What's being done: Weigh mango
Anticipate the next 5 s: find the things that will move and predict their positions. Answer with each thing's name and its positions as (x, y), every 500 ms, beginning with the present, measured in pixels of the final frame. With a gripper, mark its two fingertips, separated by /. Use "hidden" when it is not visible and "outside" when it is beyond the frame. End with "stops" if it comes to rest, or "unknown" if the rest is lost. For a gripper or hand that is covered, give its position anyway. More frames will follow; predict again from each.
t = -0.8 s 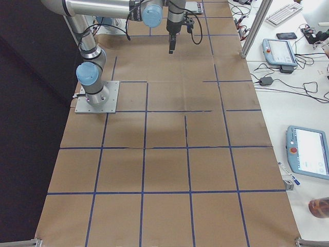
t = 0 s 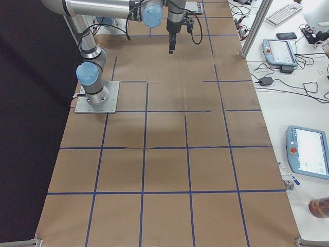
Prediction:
robot's left gripper: outside outside outside outside outside outside outside outside outside outside outside/(191, 2)

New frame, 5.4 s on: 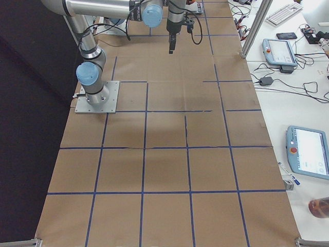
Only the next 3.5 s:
robot's left gripper: (189, 5)/(190, 8) (192, 3)/(194, 8) outside outside outside outside outside/(174, 1) outside/(174, 0)

